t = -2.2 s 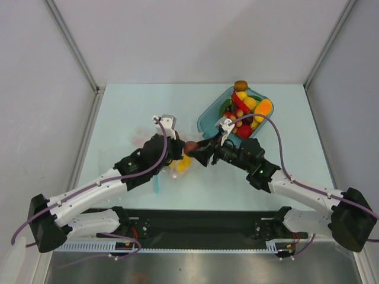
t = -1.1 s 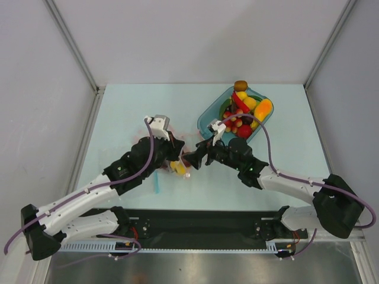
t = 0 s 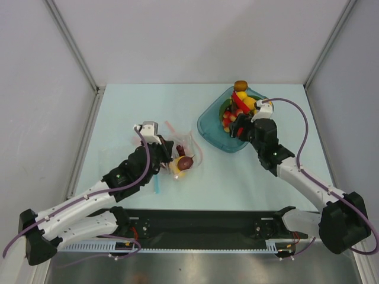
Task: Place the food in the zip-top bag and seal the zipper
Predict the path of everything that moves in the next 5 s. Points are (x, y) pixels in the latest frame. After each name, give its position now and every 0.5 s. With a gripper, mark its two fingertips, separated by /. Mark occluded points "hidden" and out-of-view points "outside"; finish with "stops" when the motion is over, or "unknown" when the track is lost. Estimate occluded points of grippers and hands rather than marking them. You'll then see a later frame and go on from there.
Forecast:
orange-yellow mango: (263, 110) (263, 110) (263, 110) (263, 110) hidden (262, 107) (238, 126) (216, 137) (198, 150) (192, 156) (190, 158)
robot's left gripper: (172, 141)/(172, 141) (171, 140)/(171, 140) (169, 140)/(169, 140) (170, 141)/(170, 141) (170, 141)/(170, 141) (173, 143)/(173, 143) (175, 143)/(175, 143) (176, 143)/(176, 143) (181, 144)/(181, 144) (184, 142)/(184, 142) (196, 150)/(196, 150)
robot's right gripper: (230, 124)/(246, 126) (251, 117)/(268, 126) (256, 102)/(271, 113) (258, 103)/(272, 113) (258, 107)/(268, 114) (259, 104)/(269, 111) (234, 130)/(245, 131) (211, 145)/(220, 139) (196, 159)/(203, 150) (189, 162)/(196, 153) (186, 163)/(194, 155)

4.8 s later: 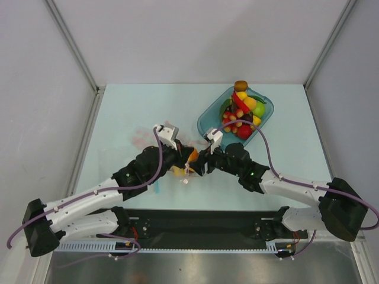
clear zip-top bag with pink zipper: (182, 160) (184, 161) (186, 161) (181, 159) (179, 157) (177, 155) (186, 150) (173, 162) (171, 163) (169, 163) (174, 162)
reddish-brown passion fruit: hidden hidden (197, 165) (192, 165) (188, 163) (184, 162) (192, 152) (177, 158) (175, 159) stops
orange-yellow mango: (191, 157) (189, 159) (187, 160) (180, 166) (174, 164) (168, 164) (179, 163) (161, 168) (159, 169) (158, 170) (160, 168)
yellow bell pepper: (179, 169) (183, 170) (186, 171) (180, 171) (175, 170) (171, 169) (186, 168) (173, 175) (172, 177) stops
bunch of purple grapes: hidden hidden (176, 166) (172, 164) (171, 162) (172, 159) (181, 153) (165, 179) (162, 181) (161, 183) (157, 181)
robot's left gripper: (193, 148)/(193, 148) (195, 148)/(195, 148) (199, 152)/(199, 152) (179, 142)/(179, 142) (171, 140)/(171, 140) (162, 138)/(162, 138) (177, 142)/(177, 142) (155, 141)/(155, 141) (164, 139)/(164, 139) (148, 138)/(148, 138) (168, 135)/(168, 135)
robot's right gripper: (188, 163)/(196, 155) (189, 161)/(197, 154) (185, 162)/(194, 154) (191, 153)/(201, 144) (191, 148)/(201, 144) (190, 155)/(190, 155) (210, 134)/(210, 134) (200, 137)/(200, 137) (207, 133)/(207, 133) (190, 137)/(191, 136) (208, 125)/(224, 121)

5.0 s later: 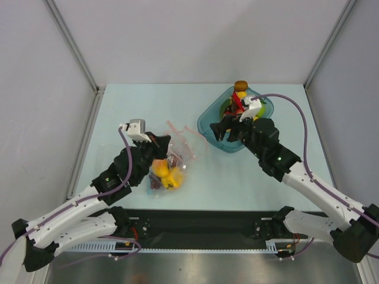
reddish-brown passion fruit: (172, 161) (175, 162) (175, 162) (175, 162) (176, 162) (180, 164) (179, 164) (177, 163) stops
orange-yellow mango: (160, 167) (163, 169) (163, 169) (164, 169) (165, 170) (169, 171) (168, 172) (166, 170) (162, 168) stops
red pomegranate: hidden (244, 131) (244, 131) (243, 137) (239, 138) (223, 139) (206, 148) (187, 167) stops
robot's left gripper: (169, 135)/(169, 135) (176, 138)/(176, 138) (175, 138)/(175, 138) (178, 140)/(178, 140) (179, 140)/(179, 140) (184, 144)/(184, 144) (183, 145)/(183, 145) (180, 145)/(180, 145) (167, 142)/(167, 142) (165, 140)/(165, 140) (164, 140)/(164, 140)
robot's right gripper: (210, 124)/(226, 121) (231, 120)/(251, 120) (236, 128)/(255, 126) (237, 134)/(249, 132) (234, 129)/(245, 128) (214, 129)/(224, 124) (195, 149)/(201, 137) (177, 164)/(187, 144) (199, 135)/(217, 121) (229, 119)/(249, 117) (232, 128)/(251, 124)

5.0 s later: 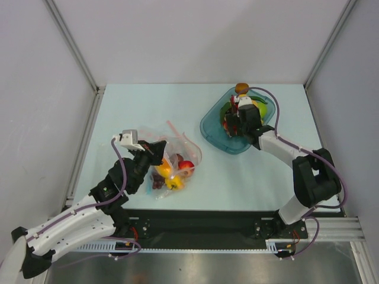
clear zip-top bag with pink zipper: (174, 164) (174, 164) (174, 164) (176, 165) (179, 167) (178, 167) (176, 167) (175, 165) (175, 165) (177, 167) (183, 166)
orange-yellow mango: (164, 167) (164, 167) (164, 167) (166, 168) (174, 168) (173, 167) (170, 167) (166, 166) (166, 166) (171, 167) (175, 167)
red pomegranate: (186, 169) (186, 169) (186, 169) (188, 169) (192, 171) (192, 171) (189, 171) (187, 171) (187, 171) (190, 173) (193, 174)
dark purple plum: hidden hidden (242, 131) (238, 130) (220, 139) (200, 152) (188, 161) (183, 158) (184, 158) (188, 160) (192, 161)
robot's left gripper: (164, 140)/(164, 140) (165, 141)/(165, 141) (165, 141)/(165, 141) (167, 141)/(167, 141) (184, 143)/(184, 143) (184, 144)/(184, 144) (183, 145)/(183, 145) (171, 142)/(171, 142) (172, 142)/(172, 142) (184, 145)/(184, 145) (193, 149)/(204, 157)
robot's right gripper: (233, 129)/(251, 125) (237, 129)/(252, 126) (239, 131)/(247, 129) (232, 122)/(241, 120) (206, 131)/(213, 124) (187, 153)/(191, 143) (176, 161)/(185, 143) (184, 138)/(199, 129) (195, 157)/(204, 149) (199, 151)/(201, 150) (218, 141)/(218, 141)

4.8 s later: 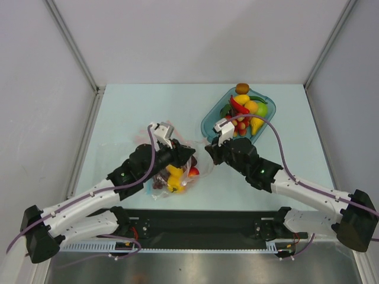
clear zip-top bag with pink zipper: (181, 167) (186, 165) (192, 162) (192, 162) (191, 161) (188, 159) (190, 162) (195, 167) stops
reddish-brown passion fruit: hidden hidden (185, 160) (186, 161) (186, 161) (186, 161) (188, 164) (193, 169) (193, 169) (193, 169) hidden
orange-yellow mango: (174, 169) (176, 166) (178, 163) (178, 164) (178, 163) (175, 164) (176, 167) (182, 169) stops
dark purple plum: (191, 162) (193, 160) (196, 159) (196, 159) (196, 158) (194, 158) (197, 161) (203, 168) stops
yellow bell pepper: (176, 183) (179, 180) (183, 178) (183, 177) (182, 177) (182, 180) (185, 186) (188, 191) (188, 190) (187, 190) (181, 190)
bunch of purple grapes: (161, 179) (163, 175) (166, 170) (166, 170) (166, 169) (167, 169) (169, 172) stops
robot's left gripper: (191, 148)/(195, 150) (198, 151)/(211, 167) (197, 167)/(207, 190) (200, 173)/(207, 190) (203, 178)/(203, 178) (197, 176)/(197, 176) (199, 180)/(199, 180) (202, 186)/(202, 186) (202, 187)/(202, 187) (201, 184)/(203, 189) (202, 187)/(202, 187)
robot's right gripper: (206, 146)/(206, 146) (221, 140)/(221, 140) (219, 140)/(219, 140) (219, 141)/(219, 141) (220, 141)/(221, 141) (226, 139)/(231, 136) (209, 186)/(210, 169) (200, 195)/(200, 186) (203, 184)/(203, 184) stops

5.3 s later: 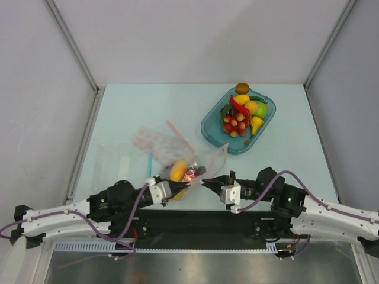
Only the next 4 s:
clear zip-top bag with pink zipper: (191, 170) (180, 176) (184, 174) (191, 168) (199, 162) (204, 156) (204, 150) stops
reddish-brown passion fruit: hidden hidden hidden hidden hidden (223, 173) (224, 164) stops
orange-yellow mango: (178, 170) (175, 171) (176, 170) (183, 167) (193, 163) (200, 162) (200, 160) stops
red pomegranate: (188, 177) (179, 180) (183, 178) (193, 173) (204, 167) (209, 161) (204, 148) (197, 147) (195, 147)
dark purple plum: (200, 172) (194, 179) (198, 174) (206, 166) (216, 161) (224, 162) (219, 153) stops
yellow bell pepper: (177, 191) (165, 186) (170, 187) (180, 184) (189, 179) (192, 172) (193, 162) stops
bunch of purple grapes: (168, 175) hidden (165, 182) (172, 179) (188, 177) (212, 179) (206, 176) stops
robot's left gripper: (191, 184)/(191, 184) (163, 168)/(163, 168) (160, 165)/(160, 165) (172, 163)/(172, 163) (167, 152)/(167, 152) (171, 134)/(171, 134) (156, 123)/(176, 125) (150, 147)/(168, 144) (152, 147)/(168, 145)
robot's right gripper: (201, 181)/(201, 181) (210, 165)/(210, 165) (226, 152)/(226, 152) (237, 142)/(237, 142) (239, 138)/(239, 138) (241, 125)/(241, 124) (248, 118)/(267, 120) (248, 123)/(266, 128) (253, 128)/(272, 134)

